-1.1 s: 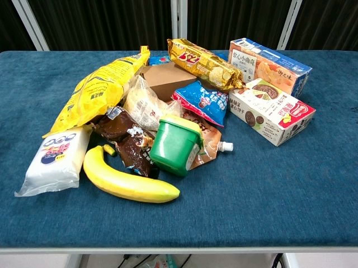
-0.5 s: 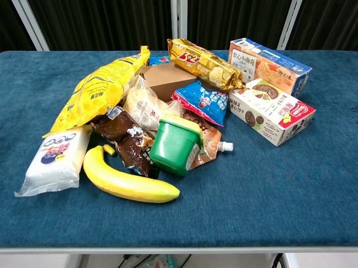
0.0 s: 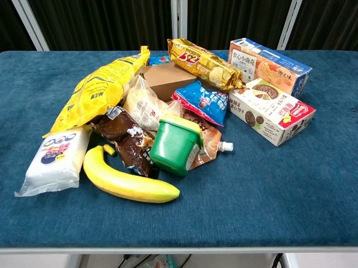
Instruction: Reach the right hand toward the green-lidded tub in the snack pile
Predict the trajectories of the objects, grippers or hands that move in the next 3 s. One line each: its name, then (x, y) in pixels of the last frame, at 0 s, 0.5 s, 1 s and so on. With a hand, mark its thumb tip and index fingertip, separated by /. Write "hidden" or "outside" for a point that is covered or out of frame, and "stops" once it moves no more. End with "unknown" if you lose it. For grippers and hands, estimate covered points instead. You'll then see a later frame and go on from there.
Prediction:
robot hand: outside outside (232, 158)/(169, 90) (206, 166)/(147, 106) (199, 168)/(147, 121) (191, 165)/(156, 136) (192, 158)/(157, 128)

